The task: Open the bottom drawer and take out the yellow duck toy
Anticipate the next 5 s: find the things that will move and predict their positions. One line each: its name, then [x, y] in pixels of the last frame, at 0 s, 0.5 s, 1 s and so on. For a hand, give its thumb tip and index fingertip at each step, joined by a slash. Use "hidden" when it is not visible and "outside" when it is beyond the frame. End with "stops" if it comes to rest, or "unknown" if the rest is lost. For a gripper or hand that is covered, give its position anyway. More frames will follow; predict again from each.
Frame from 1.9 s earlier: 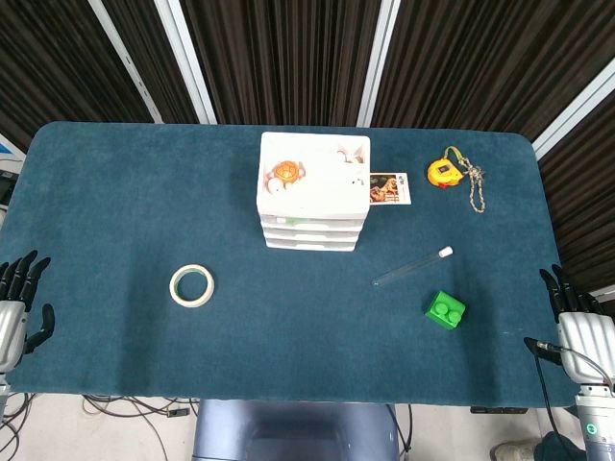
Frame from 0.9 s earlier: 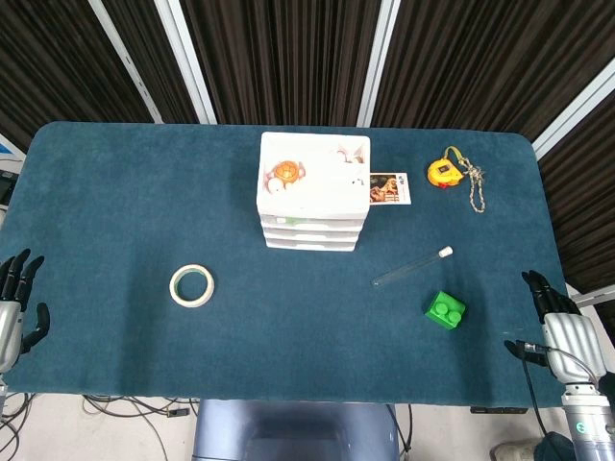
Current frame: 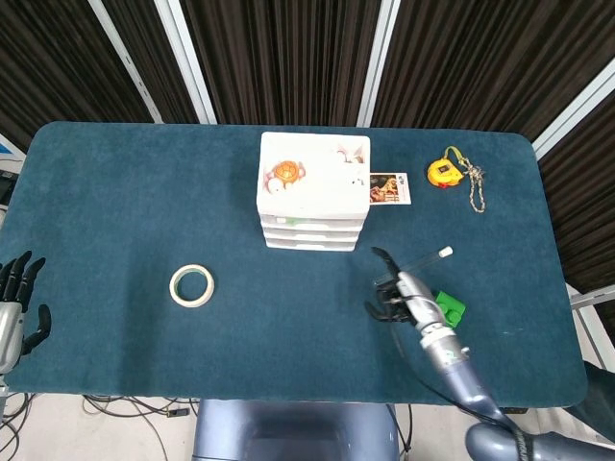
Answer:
clear plastic drawer: [311, 226] [311, 226] [311, 226] [311, 226] [311, 226] [311, 226] [311, 226] [311, 226] [308, 226] [307, 228] [302, 235]
right robot hand: [366, 303]/[373, 249] [320, 306]/[323, 259] [304, 301]/[307, 258] [298, 293]/[302, 254] [294, 286]/[299, 249] [294, 281]/[299, 246] [293, 279]/[298, 245] [290, 279]/[295, 244] [288, 282]/[293, 245] [287, 283]/[290, 247] [283, 291]/[284, 254]

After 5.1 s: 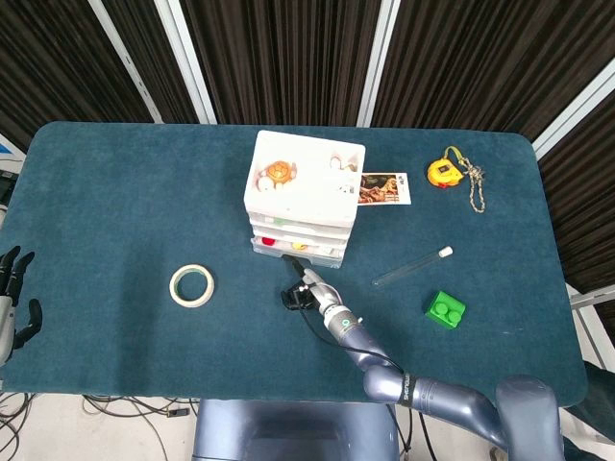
clear plastic drawer: [301, 237] [300, 239] [300, 239] [300, 239] [300, 239] [300, 241] [298, 249] [295, 259] [293, 267] stops
yellow duck toy: [299, 244] [299, 246] [299, 246] [299, 246] [299, 246] [298, 247] [296, 256] [293, 266] [292, 273] stops
red bottle cap: [268, 239] [268, 241] [268, 241] [268, 241] [268, 241] [267, 243] [265, 252] [263, 263] [261, 271] stops
small white tile: [329, 243] [329, 245] [329, 245] [329, 245] [329, 245] [329, 246] [327, 254] [326, 262] [324, 269] hidden hidden
right robot hand: [283, 293]/[283, 255] [286, 297]/[279, 264] [294, 295]/[288, 255] [304, 287]/[300, 245] [306, 288]/[301, 249] [301, 286]/[294, 253] [297, 289]/[288, 264] [296, 296]/[286, 274] [297, 300]/[285, 280] [295, 299]/[284, 261] [298, 284]/[284, 248]

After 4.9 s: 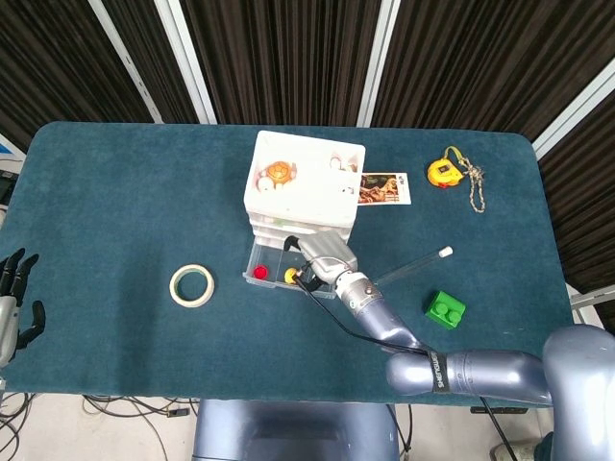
yellow duck toy: [292, 276] [292, 276] [292, 276] [292, 276] [290, 278] [288, 279] [288, 279] [286, 278] [282, 272] [309, 270] [363, 269]
left robot hand: [37, 302]/[37, 255] [34, 301]/[34, 254] [34, 301]/[34, 254] [32, 300]/[31, 254] [30, 299]/[27, 253] stops
right robot hand: [299, 284]/[285, 249] [295, 283]/[279, 246] [294, 284]/[275, 259] [293, 284]/[274, 264] [291, 284]/[273, 267] [289, 284]/[274, 270] [289, 284]/[277, 271] [288, 283]/[278, 271] [285, 279]/[273, 264] [313, 279]/[299, 261] [367, 277]/[355, 260]

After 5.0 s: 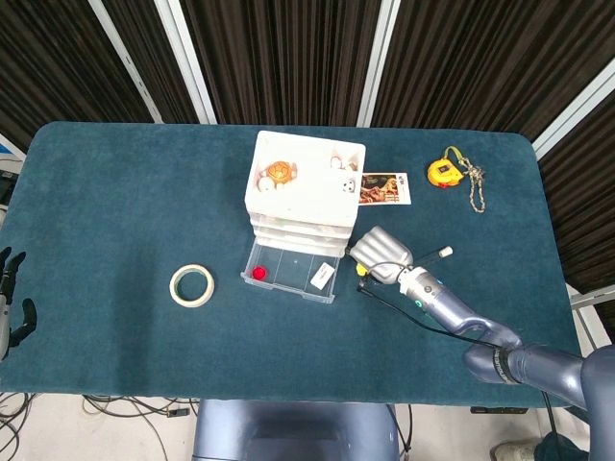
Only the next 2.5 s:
yellow duck toy: [363, 269] [380, 289] [389, 298] [385, 293] stops
right robot hand: [367, 277]/[355, 260] [383, 295]/[371, 281] [393, 303]/[380, 290] [396, 298]/[374, 267] [437, 290]/[426, 237] [501, 298]/[504, 233]

